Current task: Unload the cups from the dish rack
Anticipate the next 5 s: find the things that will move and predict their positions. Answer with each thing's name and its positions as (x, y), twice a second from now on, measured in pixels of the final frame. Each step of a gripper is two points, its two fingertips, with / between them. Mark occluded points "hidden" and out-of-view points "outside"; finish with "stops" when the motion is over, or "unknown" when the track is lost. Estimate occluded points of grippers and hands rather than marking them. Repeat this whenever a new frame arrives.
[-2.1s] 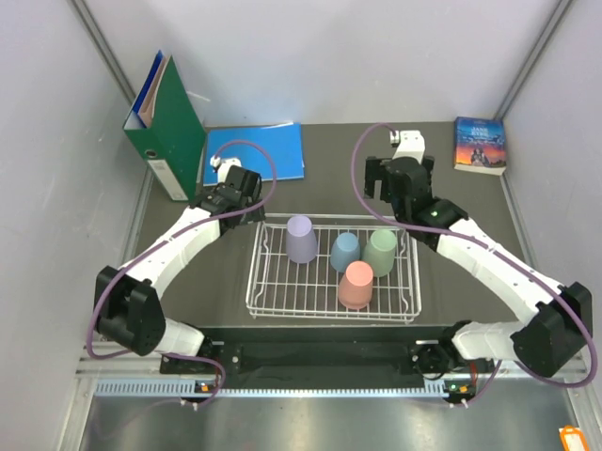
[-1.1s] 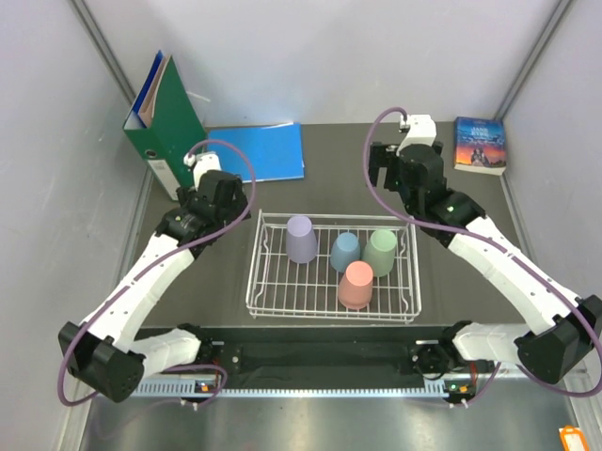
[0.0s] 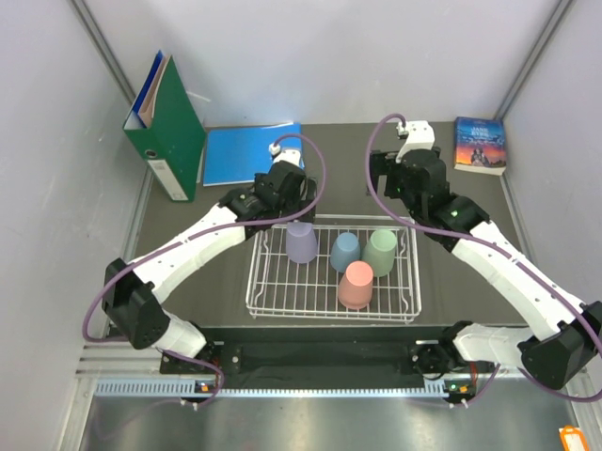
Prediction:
large purple cup: (301, 240) (301, 240) (297, 241) (298, 202) (309, 171) (321, 159) (338, 157) (401, 113) (431, 157) (431, 168) (432, 174)
robot's left gripper: (276, 207)/(310, 210) (281, 222)/(312, 226) (284, 227)/(308, 230) (281, 187)/(308, 189) (267, 152)/(284, 142) (303, 149)/(306, 137) (316, 162)/(319, 151) (270, 178)/(291, 161) (249, 196)/(277, 182) (249, 207)/(278, 195) (249, 207)/(278, 195)
robot's right gripper: (371, 173)/(408, 170) (370, 179)/(407, 175) (369, 180)/(406, 177) (369, 179)/(406, 176) (371, 161)/(387, 164) (346, 158)/(354, 161) (336, 153)/(336, 153) (399, 100)/(400, 101) (425, 144)/(426, 145) (427, 162)/(428, 162) (415, 168)/(425, 171)

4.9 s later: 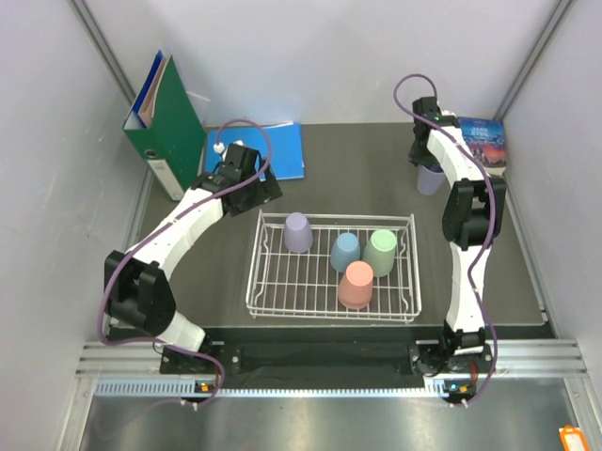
robot's left gripper: (249, 208)/(278, 195) (248, 200)/(277, 188) (261, 215)/(293, 210) (258, 213)/(291, 208) (264, 211)/(298, 206) (276, 224)/(309, 221) (289, 222)/(321, 219) (277, 222)/(310, 218) (283, 220)/(317, 217) (287, 230)/(319, 230) (294, 231)/(316, 232)
robot's right gripper: (419, 167)/(425, 169) (405, 131)/(427, 140) (364, 152)/(381, 158) (344, 175)/(360, 177) (342, 177)/(359, 179) stops

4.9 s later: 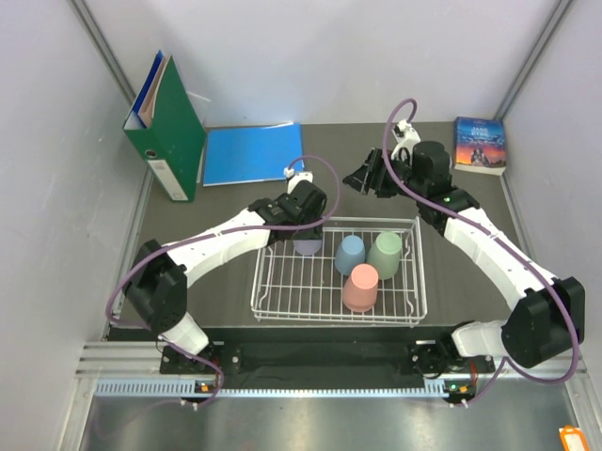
small purple cup: (308, 236) (308, 199) (321, 181) (330, 169) (344, 165) (412, 124) (429, 148) (431, 163) (430, 165) hidden (430, 165)
robot's left gripper: (296, 232)/(316, 232) (291, 197)/(316, 194) (306, 182)/(316, 171) (322, 174)/(325, 162) (318, 184)/(329, 166) (275, 193)/(300, 176) (267, 208)/(294, 193) (269, 213)/(297, 198) (272, 205)/(301, 191) (317, 201)/(349, 201) (355, 219)/(386, 231)
robot's right gripper: (344, 180)/(362, 181) (346, 177)/(364, 177) (343, 175)/(356, 175) (334, 178)/(343, 177) (339, 173)/(340, 173) (398, 112)/(400, 112) (429, 150)/(431, 151) (419, 156)/(422, 157) (406, 135)/(421, 142) (372, 144)/(389, 149) (386, 170)/(405, 170)

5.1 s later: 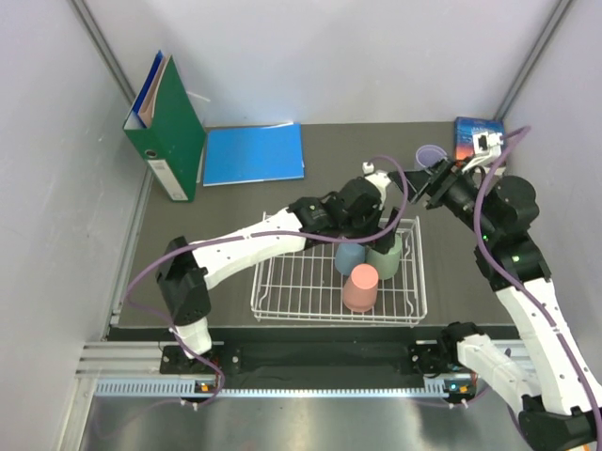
large green cup: (385, 256) (384, 255) (383, 251) (383, 237) (350, 200) (307, 160) (330, 162) (332, 167) (335, 168) stops
robot's left gripper: (361, 228)/(392, 242) (370, 236)/(400, 251) (373, 237)/(393, 248) (371, 224)/(393, 236) (340, 178)/(368, 187) (288, 167)/(302, 157) (314, 162)/(314, 151) (316, 167)/(316, 156) (321, 170)/(322, 157) (322, 171)/(323, 159) (322, 165)/(324, 153)
robot's right gripper: (390, 171)/(408, 170) (389, 182)/(407, 182) (387, 181)/(404, 182) (392, 171)/(410, 173) (399, 160)/(419, 166) (381, 170)/(397, 175) (366, 169)/(377, 172) (366, 166)/(376, 168) (356, 156)/(366, 156) (351, 157)/(362, 157) (356, 160)/(369, 160)

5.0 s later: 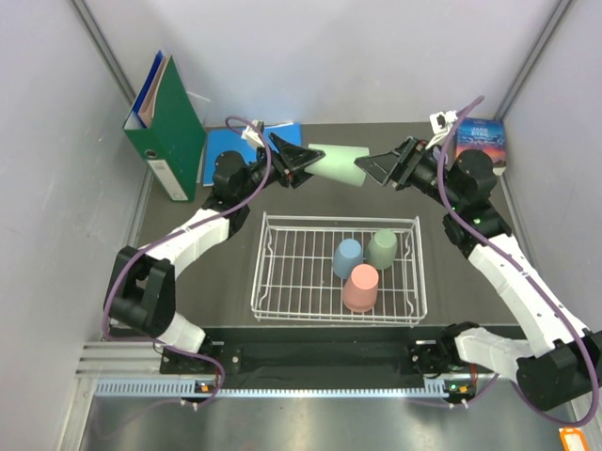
large green cup: (337, 163) (336, 165) (344, 161) (378, 132) (390, 145) (389, 173) stops
robot's left gripper: (321, 165)/(324, 153) (319, 166)/(322, 154) (326, 167)/(327, 155) (299, 172)/(318, 153) (261, 210)/(287, 197) (258, 209)/(285, 199) (258, 212)/(286, 202) (260, 208)/(287, 198) (321, 177)/(357, 182) (365, 224)/(396, 242) (373, 231)/(402, 249)
robot's right gripper: (356, 159)/(369, 160) (358, 162)/(373, 163) (349, 162)/(351, 163) (378, 121)/(378, 121) (379, 148)/(380, 149) (375, 169)/(376, 169) (368, 172)/(373, 172) (359, 148)/(390, 153) (406, 142)/(443, 151) (422, 184)/(459, 193) (422, 186)/(459, 195)

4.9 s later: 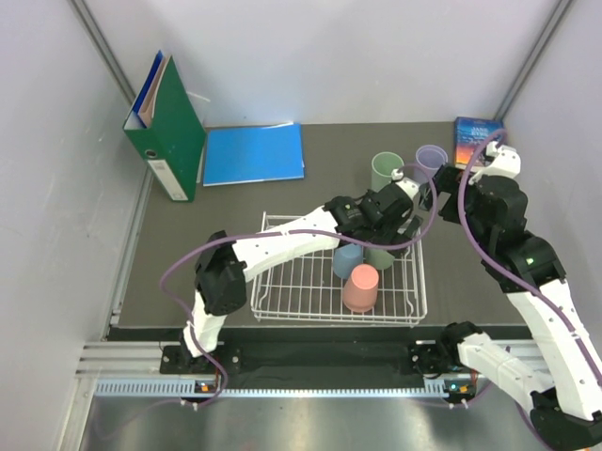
small green cup: (381, 249) (381, 249) (375, 223) (311, 156) (318, 157) (337, 155) (373, 136) (387, 158) (388, 166) (387, 171) (387, 171)
robot's left gripper: (371, 229)/(401, 247) (376, 234)/(396, 247) (367, 207)/(389, 219) (274, 154)/(289, 144) (307, 159)/(306, 147) (319, 165)/(317, 152) (296, 163)/(309, 143) (249, 200)/(274, 185) (245, 206)/(270, 192) (247, 207)/(272, 194) (287, 198)/(318, 194)
robot's right gripper: (423, 186)/(460, 195) (418, 185)/(455, 194) (436, 151)/(476, 162) (397, 146)/(430, 152) (354, 152)/(373, 156) (327, 158)/(337, 160) (361, 137)/(362, 137) (379, 145)/(380, 145) (378, 157)/(380, 158) (376, 150)/(385, 151) (371, 138)/(395, 145)

